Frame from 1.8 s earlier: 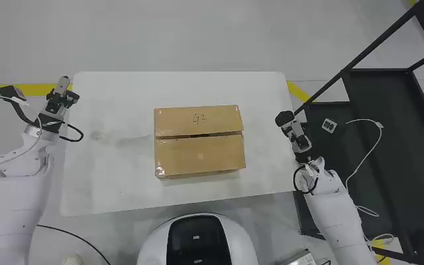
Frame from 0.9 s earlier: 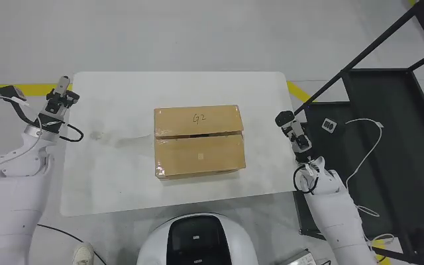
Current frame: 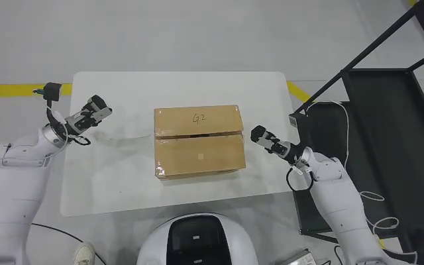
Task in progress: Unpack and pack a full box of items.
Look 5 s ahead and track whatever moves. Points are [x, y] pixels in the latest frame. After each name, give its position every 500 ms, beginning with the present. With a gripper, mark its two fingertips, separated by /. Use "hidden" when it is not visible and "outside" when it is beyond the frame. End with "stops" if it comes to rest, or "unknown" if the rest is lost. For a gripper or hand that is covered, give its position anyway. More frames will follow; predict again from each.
robot's left gripper: [107, 100]/[110, 112] [121, 108]/[125, 125] [129, 117]/[128, 130] [138, 119]/[135, 118] [146, 119]/[138, 105] stops
robot's right gripper: [259, 142]/[251, 130] [250, 149]/[243, 138] [257, 149]/[249, 140] [257, 149]/[249, 140] [257, 149]/[249, 140] [256, 145]/[250, 138] [249, 141]/[243, 137] [244, 143]/[238, 140] [249, 146]/[233, 144] [246, 178]/[227, 175] [228, 209]/[222, 200]

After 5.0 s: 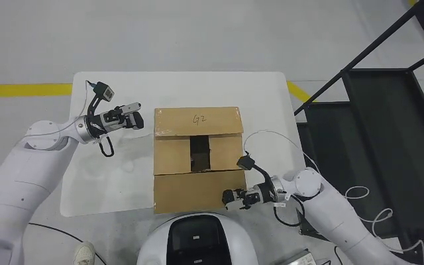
robot's left gripper: [146, 119]/[138, 105] [146, 119]/[138, 105] [146, 119]/[138, 105] [152, 123]/[141, 110] [164, 150]/[156, 135] [164, 154]/[161, 136] [168, 146]/[165, 124] [169, 123]/[163, 98] [169, 95]/[165, 65] [169, 95]/[165, 64] [173, 89]/[172, 58]
robot's right gripper: [228, 209]/[222, 200] [217, 209]/[218, 191] [214, 210]/[214, 194] [245, 189]/[226, 178] [261, 178]/[234, 169] stops

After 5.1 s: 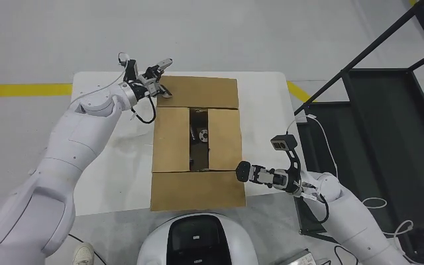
robot's left gripper: [170, 90]/[170, 59] [161, 96]/[166, 66] [158, 85]/[156, 55] [145, 100]/[138, 71] [145, 120]/[129, 94] [146, 120]/[132, 93] [140, 117]/[127, 91] [132, 110]/[112, 85] [122, 95]/[91, 69] [133, 109]/[120, 80] [132, 129]/[133, 103]
robot's right gripper: [261, 178]/[234, 169] [261, 178]/[234, 169] [258, 176]/[232, 168] [212, 166]/[213, 160] [194, 159]/[207, 159] [192, 159]/[205, 159] [180, 153]/[194, 158] [164, 156]/[175, 159] [130, 154]/[144, 154] [115, 161]/[134, 158] [174, 145]/[177, 148]

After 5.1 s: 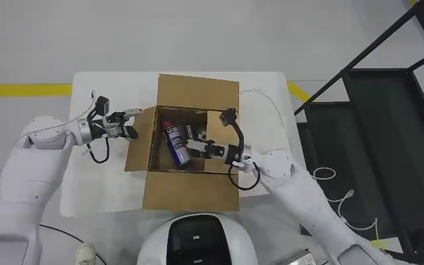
cardboard box: [194, 142] [200, 144] [204, 144] stops
blue spray can with red cap: [176, 144] [180, 148] [185, 147] stops
small dark metal cylinder: [189, 133] [192, 136] [196, 135] stops
robot's left gripper: [136, 134]/[140, 109] [155, 147]/[162, 126] [157, 134]/[160, 111] [171, 126]/[176, 106] [189, 128]/[200, 110] [200, 131]/[215, 114] [211, 133]/[229, 119] [218, 126]/[232, 114] [238, 127]/[244, 110] [229, 125]/[231, 106] [206, 133]/[207, 120]
robot's right gripper: [189, 143]/[190, 146] [209, 148]/[208, 150] [213, 151]/[211, 152] [225, 159]/[225, 159] [236, 162]/[231, 163] [227, 166]/[224, 166] [228, 165]/[225, 166] [222, 175]/[223, 177] [220, 180]/[222, 178] [251, 152]/[251, 159] [262, 135]/[259, 146]

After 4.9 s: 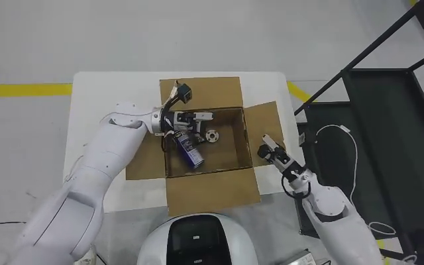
robot's left gripper: [210, 130]/[211, 116] [197, 142]/[195, 129] [182, 134]/[171, 121] [160, 134]/[140, 122] stops
robot's right gripper: [264, 136]/[259, 146] [254, 137]/[254, 149] [255, 126]/[254, 133] [203, 140]/[224, 133] [201, 141]/[222, 132] [201, 141]/[222, 132] [201, 141]/[222, 132] [197, 147]/[221, 133] [188, 143]/[213, 125] [187, 145]/[212, 126] [182, 142]/[207, 125]

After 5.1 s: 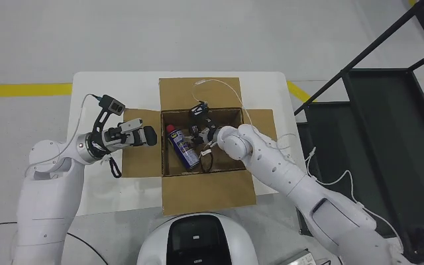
robot's right gripper: [182, 140]/[207, 124] [187, 136]/[203, 127] [186, 137]/[203, 127] [187, 134]/[193, 130] [189, 132]/[196, 128] [199, 136]/[199, 136] [187, 138]/[207, 128] [189, 134]/[207, 128] [184, 136]/[207, 128] stops

